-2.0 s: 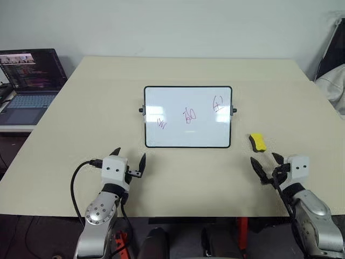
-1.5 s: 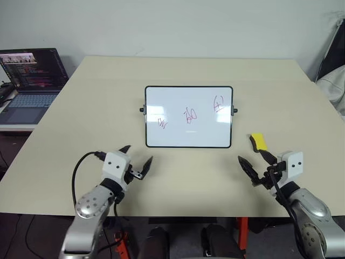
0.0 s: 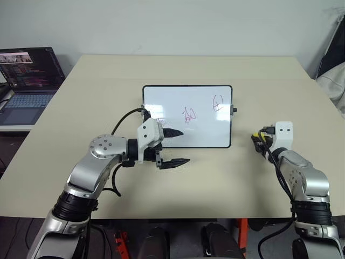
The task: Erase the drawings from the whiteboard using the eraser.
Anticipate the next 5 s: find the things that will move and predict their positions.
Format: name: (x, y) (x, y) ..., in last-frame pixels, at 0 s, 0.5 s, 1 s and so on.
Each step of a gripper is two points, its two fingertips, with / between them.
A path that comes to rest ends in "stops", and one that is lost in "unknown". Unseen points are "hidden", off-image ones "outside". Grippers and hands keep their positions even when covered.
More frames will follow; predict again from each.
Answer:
yellow and black eraser: (259, 141) (229, 103) (222, 99) (219, 104) (217, 108) (213, 100) (210, 105) (214, 109) (217, 105) (215, 110) (213, 116)
left gripper: (184, 134)/(190, 160) (172, 108)/(187, 128) (177, 115)/(190, 137) (179, 117)/(192, 138) (180, 119)/(193, 140) (181, 120)/(194, 143) (182, 123)/(195, 145) (183, 123)/(195, 146) (182, 124)/(194, 146) (180, 124)/(193, 145) (178, 124)/(191, 144)
right gripper: (251, 135)/(265, 136) (219, 100)/(232, 97) (213, 98)/(226, 95) (210, 102)/(223, 99) (208, 107)/(221, 103) (205, 100)/(218, 96) (204, 107)/(215, 101) (206, 110)/(219, 105) (210, 106)/(222, 101) (208, 111)/(220, 106) (206, 117)/(218, 111)

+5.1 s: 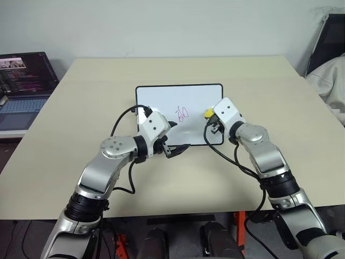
yellow and black eraser: (212, 117) (211, 117) (213, 110) (211, 128) (201, 121) (194, 105) (191, 100) (190, 107) (187, 126) (199, 113) (195, 121)
left gripper: (177, 124)/(191, 144) (168, 122)/(182, 141) (154, 122)/(170, 139) (143, 130)/(161, 145) (143, 138)/(161, 153) (146, 139)/(163, 155) (149, 141)/(164, 158) (152, 138)/(168, 155) stops
right gripper: (205, 118)/(217, 112) (204, 118)/(216, 112) (202, 108)/(215, 103) (199, 127)/(211, 120) (191, 121)/(202, 113) (187, 106)/(197, 99) (184, 101)/(195, 94) (183, 110)/(194, 103) (181, 128)/(191, 121) (192, 115)/(203, 108) (189, 124)/(199, 116)

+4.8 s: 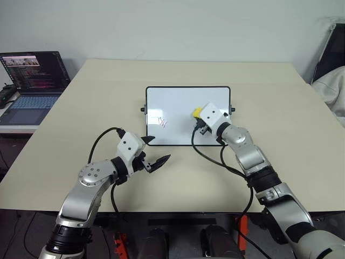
yellow and black eraser: (201, 115) (187, 131) (198, 141) (209, 151) (182, 127) (167, 126) (163, 119) (158, 116) (165, 126) (228, 132) (250, 136)
left gripper: (155, 137)/(171, 154) (153, 139)/(169, 155) (140, 136)/(158, 150) (126, 133)/(147, 145) (130, 141)/(150, 154) (133, 143)/(152, 157) (136, 144)/(154, 157) (138, 144)/(156, 157) (139, 143)/(158, 157) (170, 126)/(185, 147) (199, 131)/(207, 156)
right gripper: (194, 117)/(205, 110) (181, 134)/(189, 125) (188, 142)/(198, 134) (195, 149)/(208, 142) (173, 129)/(181, 120) (162, 130)/(167, 120) (158, 123)/(164, 113) (153, 121)/(159, 111) (161, 130)/(166, 120) (217, 130)/(229, 124) (240, 132)/(253, 130)

